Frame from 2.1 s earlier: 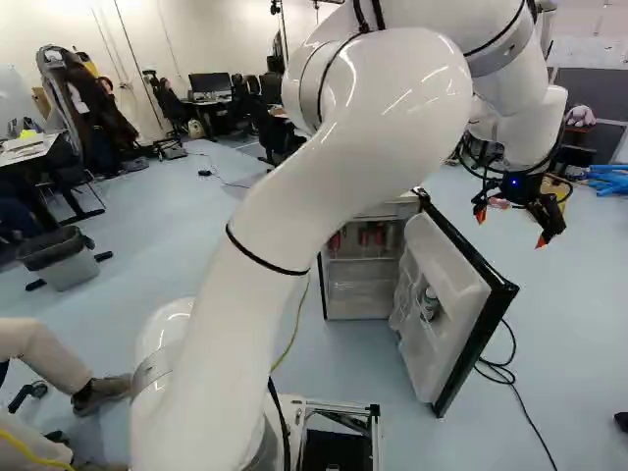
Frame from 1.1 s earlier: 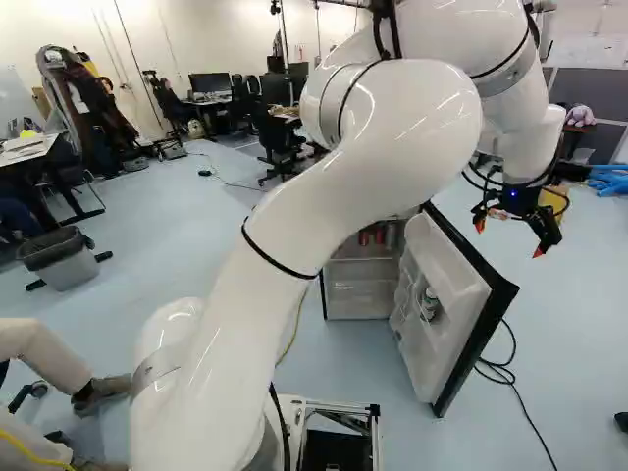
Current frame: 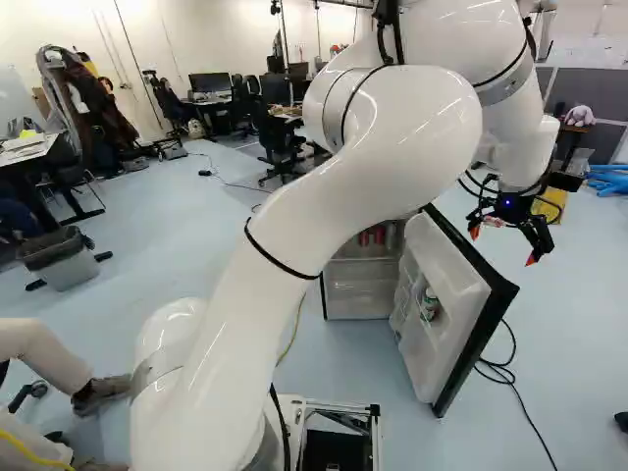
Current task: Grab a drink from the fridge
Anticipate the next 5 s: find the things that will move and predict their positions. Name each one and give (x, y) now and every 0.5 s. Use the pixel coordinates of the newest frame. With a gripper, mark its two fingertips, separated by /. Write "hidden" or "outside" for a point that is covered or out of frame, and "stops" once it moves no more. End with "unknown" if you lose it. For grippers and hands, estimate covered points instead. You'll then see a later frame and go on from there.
black mini fridge door: (448, 305) (448, 305) (446, 305) (438, 306) (425, 306) (412, 305) (399, 303) (390, 301) (385, 296) (381, 292) (379, 288)
black gripper with orange fingertips: (473, 240)/(524, 266) (469, 241)/(520, 267) (465, 241)/(516, 268) (458, 243)/(508, 270) (448, 245)/(498, 270) (437, 245)/(486, 271) (426, 247)/(474, 271) (414, 248)/(461, 273) (401, 250)/(446, 273) (384, 253)/(429, 274) (369, 253)/(414, 273)

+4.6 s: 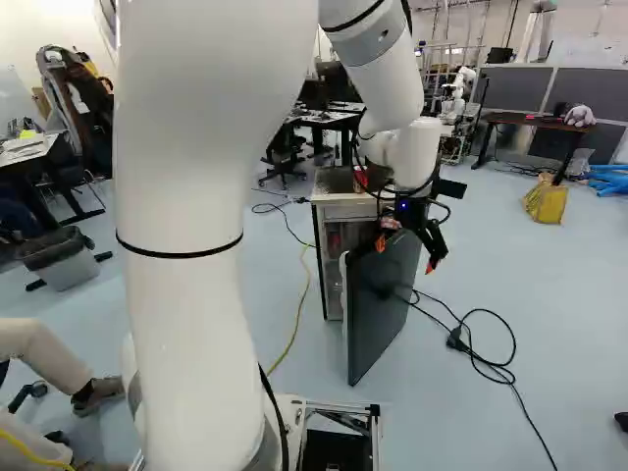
black mini fridge door: (381, 291) (379, 287) (377, 283) (375, 279) (373, 276) (371, 274) stops
black gripper with orange fingertips: (381, 253)/(426, 275) (366, 254)/(411, 273) (351, 254)/(396, 271) (341, 252)/(385, 267) (336, 248)/(380, 261) (336, 246)/(378, 258) (336, 245)/(378, 257) (336, 247)/(378, 259) (338, 252)/(379, 265) (340, 250)/(381, 261) (342, 242)/(383, 253)

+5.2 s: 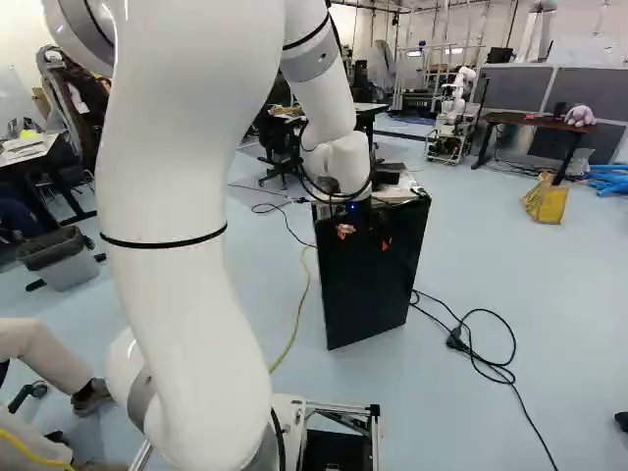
black gripper with orange fingertips: (342, 239)/(384, 250) (343, 235)/(385, 246) (344, 231)/(386, 241) (342, 228)/(384, 238) (341, 225)/(381, 235) (339, 222)/(379, 233) (336, 220)/(376, 230) (335, 218)/(374, 227) stops

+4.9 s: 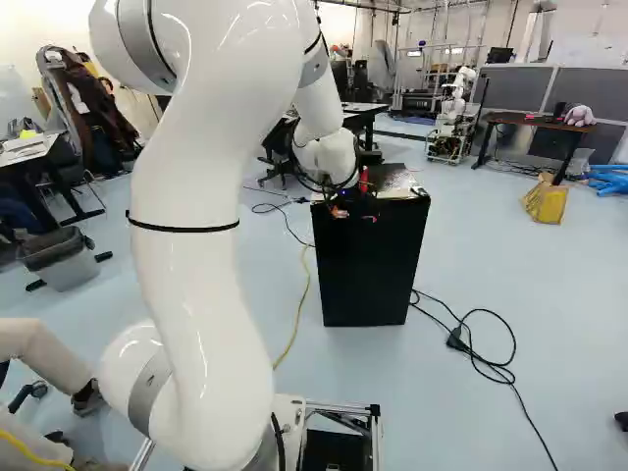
black gripper with orange fingertips: (336, 214)/(375, 223) (336, 214)/(375, 222) (333, 218)/(374, 229) (335, 204)/(376, 214) (338, 191)/(378, 199) (341, 180)/(380, 187) stops

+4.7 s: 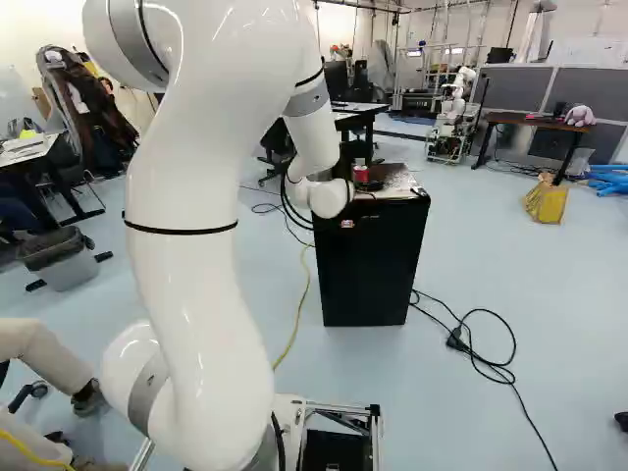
red soda can: (360, 180) (360, 180) (360, 180) (360, 179) (359, 177) (357, 171) (353, 170) (349, 169) (334, 179) (318, 188) (304, 202)
black gripper with orange fingertips: (343, 181)/(383, 185) (345, 179)/(379, 183) (347, 178)/(376, 181) (350, 177)/(370, 179) (351, 175)/(368, 177) (349, 171)/(366, 173) (345, 170)/(362, 172) (341, 169)/(358, 171) (326, 179)/(343, 181) (310, 188)/(328, 190) (295, 202)/(315, 204)

